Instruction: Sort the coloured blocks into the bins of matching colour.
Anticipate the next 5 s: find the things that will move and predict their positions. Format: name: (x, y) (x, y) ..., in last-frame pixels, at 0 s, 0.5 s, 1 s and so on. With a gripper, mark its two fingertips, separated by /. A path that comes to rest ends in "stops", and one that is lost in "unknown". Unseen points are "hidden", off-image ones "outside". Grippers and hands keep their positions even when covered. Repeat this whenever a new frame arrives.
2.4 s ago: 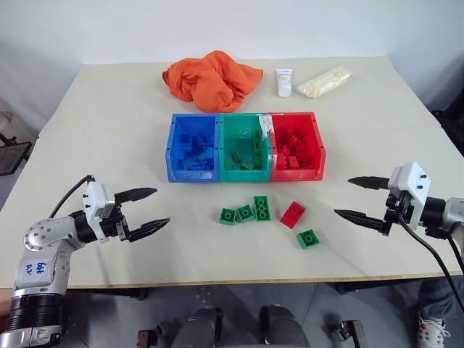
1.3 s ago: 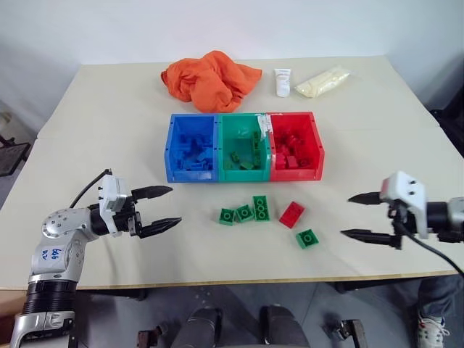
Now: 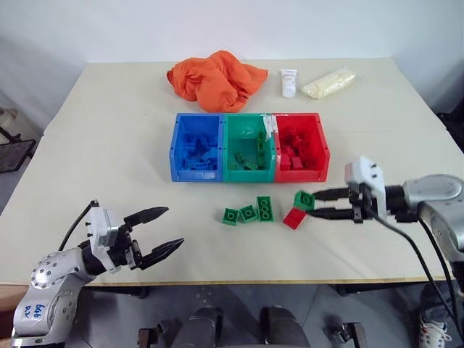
small green square block: (304, 201) (253, 137) (236, 138) (239, 141) (236, 141) stops
red rectangular block: (295, 216) (292, 215) (287, 214) (290, 214) (288, 213) (288, 211) (292, 203) (289, 163) (285, 142) stops
long green block: (265, 209) (261, 209) (256, 208) (259, 208) (257, 207) stops
small green square block: (248, 214) (244, 214) (240, 214) (242, 213) (241, 213) stops
small green square block: (231, 217) (226, 217) (223, 218) stops
left gripper: (169, 208)/(184, 239) (171, 195)/(185, 226) (173, 187)/(187, 219) (175, 183)/(187, 214) (178, 186)/(189, 217) (178, 200)/(189, 233) (179, 204)/(190, 238) (183, 195)/(193, 229) (186, 190)/(195, 224) (187, 192)/(194, 225) (185, 195)/(191, 229)
right gripper: (311, 194)/(305, 212) (259, 135)/(252, 149) (257, 115)/(247, 142) (308, 167)/(303, 202) (311, 190)/(311, 223) (286, 199)/(292, 224) (278, 197)/(283, 216) (281, 146)/(278, 169) (289, 125)/(282, 157) (304, 156)/(299, 189) (320, 185)/(316, 219)

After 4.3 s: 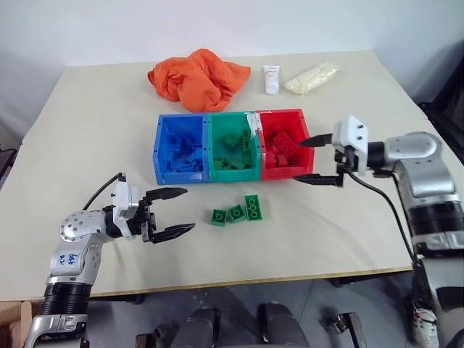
long green block: (253, 207) (254, 207) (255, 207) (254, 206) (256, 196) (250, 167) (233, 136) (229, 151) stops
left gripper: (188, 191)/(196, 224) (186, 194)/(192, 228) (184, 200)/(191, 234) (181, 210)/(189, 245) (179, 206)/(189, 242) (179, 201)/(189, 236) (182, 194)/(192, 228) (184, 192)/(191, 225) (183, 194)/(189, 227) (181, 201)/(189, 236) (180, 206)/(189, 241)
right gripper: (298, 144)/(292, 178) (314, 173)/(309, 207) (301, 191)/(299, 223) (252, 191)/(255, 220) (254, 182)/(253, 212) (250, 153)/(242, 183) (240, 115)/(230, 146) (272, 149)/(268, 183) (307, 192)/(306, 225) (264, 195)/(266, 227) (234, 200)/(235, 222)

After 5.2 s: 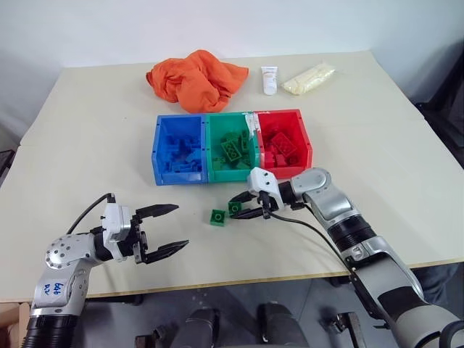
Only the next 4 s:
small green square block: (231, 140) (228, 141) (227, 142) (227, 142) (232, 142) (236, 142) (241, 142) hidden hidden
red rectangular block: (283, 144) hidden hidden (279, 144) (284, 145) (288, 145) (293, 146) stops
long green block: (231, 151) (228, 151) (228, 154) (227, 154) (232, 154) (237, 154) (241, 154) stops
small green square block: (235, 208) (234, 156) (233, 138) (232, 142) (237, 142) (241, 142) (245, 142) stops
small green square block: (218, 217) (216, 218) (214, 219) (215, 219) (218, 218) (221, 215) (227, 204) (240, 163) (247, 131)
left gripper: (179, 206)/(189, 241) (181, 203)/(191, 238) (177, 204)/(187, 239) (155, 219)/(168, 252) (183, 210)/(194, 243) (212, 202)/(221, 231) (227, 195)/(233, 213) (241, 156)/(250, 168) (249, 126)/(264, 137)
right gripper: (229, 201)/(229, 217) (235, 144)/(227, 164) (243, 124)/(232, 154) (278, 170)/(279, 203) (285, 176)/(284, 209) (294, 181)/(290, 213) (304, 179)/(296, 211) (314, 176)/(301, 208) (318, 175)/(303, 206)

